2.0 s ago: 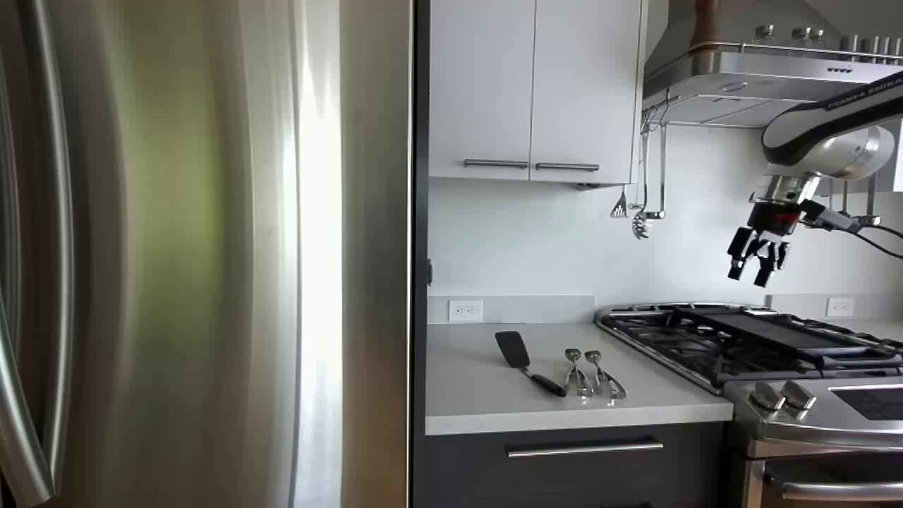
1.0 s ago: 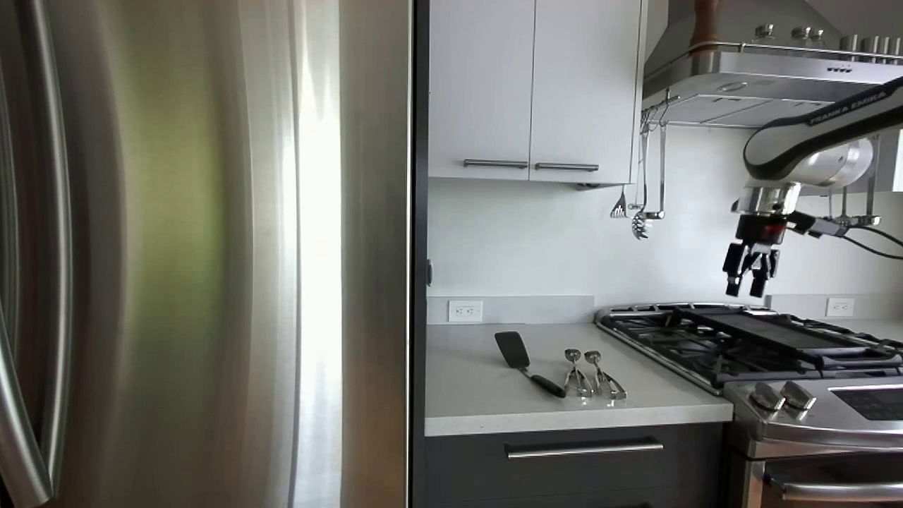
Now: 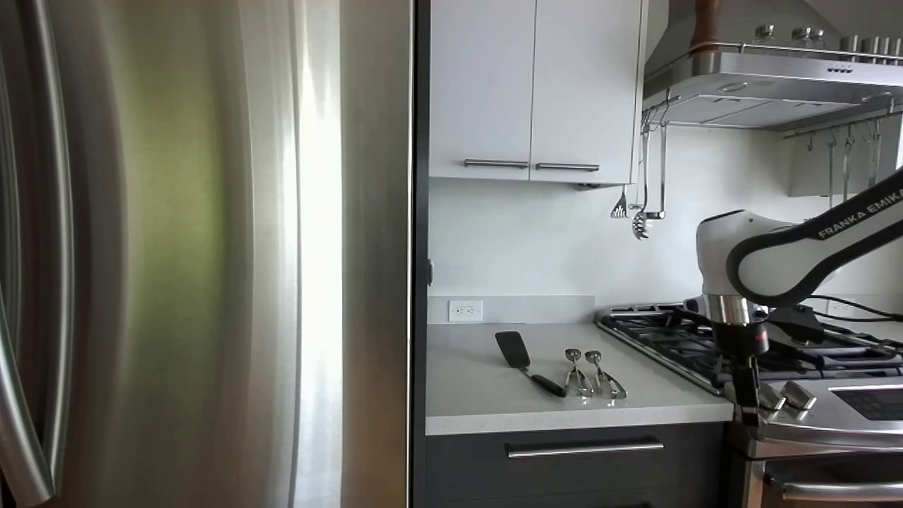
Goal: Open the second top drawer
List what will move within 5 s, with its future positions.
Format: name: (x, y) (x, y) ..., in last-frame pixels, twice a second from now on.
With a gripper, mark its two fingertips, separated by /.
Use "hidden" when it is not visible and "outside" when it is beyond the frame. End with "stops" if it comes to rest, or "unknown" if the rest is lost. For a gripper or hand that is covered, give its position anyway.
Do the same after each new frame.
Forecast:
gripper: (750, 399)/(752, 423) (750, 398)/(752, 422) (725, 415)/(737, 445) (651, 439)/(678, 486) (621, 468)/outside (624, 466)/outside (618, 480)/outside (596, 507)/outside outside outside (555, 506)/outside

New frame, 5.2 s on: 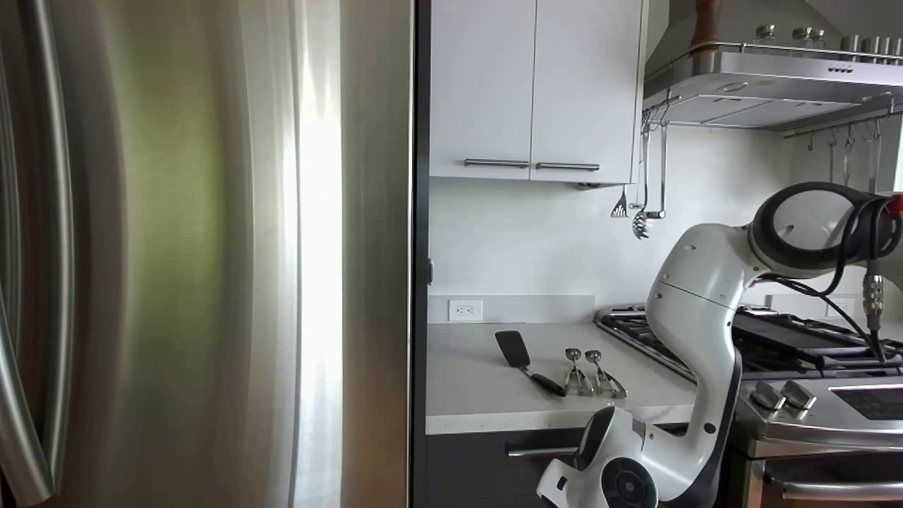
gripper: (556, 504)/outside (558, 506)/outside outside outside outside outside outside outside outside outside outside

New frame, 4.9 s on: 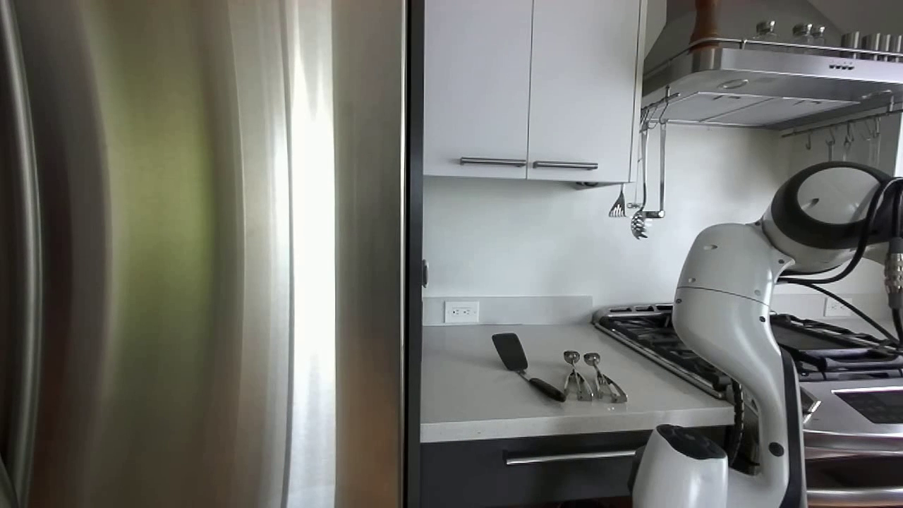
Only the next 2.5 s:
gripper: outside outside outside (569, 506)/outside (573, 427)/(580, 467) (572, 397)/(565, 429)

